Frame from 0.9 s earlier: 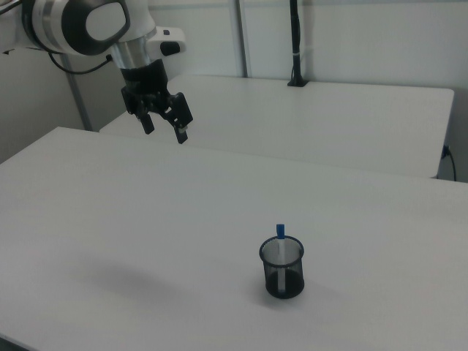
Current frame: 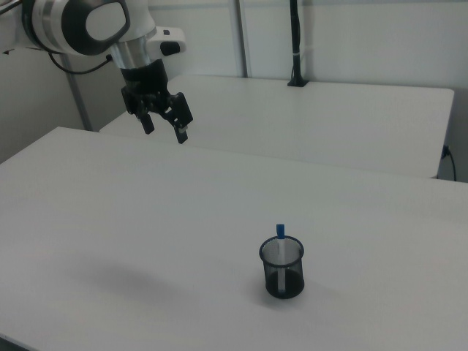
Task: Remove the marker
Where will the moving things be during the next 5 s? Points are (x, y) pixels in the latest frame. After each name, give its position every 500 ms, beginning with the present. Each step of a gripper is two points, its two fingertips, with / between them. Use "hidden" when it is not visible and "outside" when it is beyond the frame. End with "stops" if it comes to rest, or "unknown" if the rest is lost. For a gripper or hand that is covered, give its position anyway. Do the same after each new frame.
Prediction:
white marker with blue cap: (282, 258) (282, 258) (282, 258) (282, 258) (282, 258) (281, 258) (277, 259) (274, 224) (243, 209) (200, 207) (172, 211)
gripper: (183, 140)/(153, 132) (206, 147)/(172, 142) (248, 169)/(208, 169) (283, 207)/(245, 206) (297, 223)/(261, 222) (292, 230)/(267, 228) (284, 230)/(277, 229) (286, 201)/(279, 201) (245, 148)/(237, 147) (199, 161)/(192, 160) (181, 198)/(175, 197)

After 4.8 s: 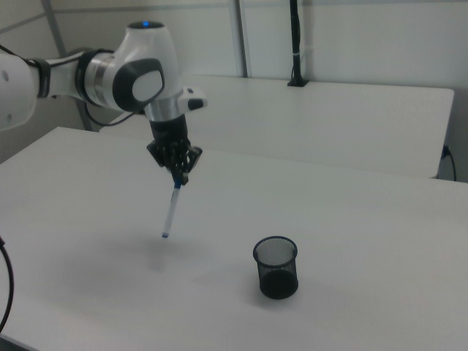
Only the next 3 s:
white marker with blue cap: (173, 205) (171, 220) (169, 234) (171, 239) stops
gripper: (185, 184)/(179, 183) (181, 207)/(175, 206) (184, 212)/(178, 210) (193, 205)/(170, 197) (177, 166)/(151, 156) (150, 148)/(123, 136) (160, 140)/(131, 129)

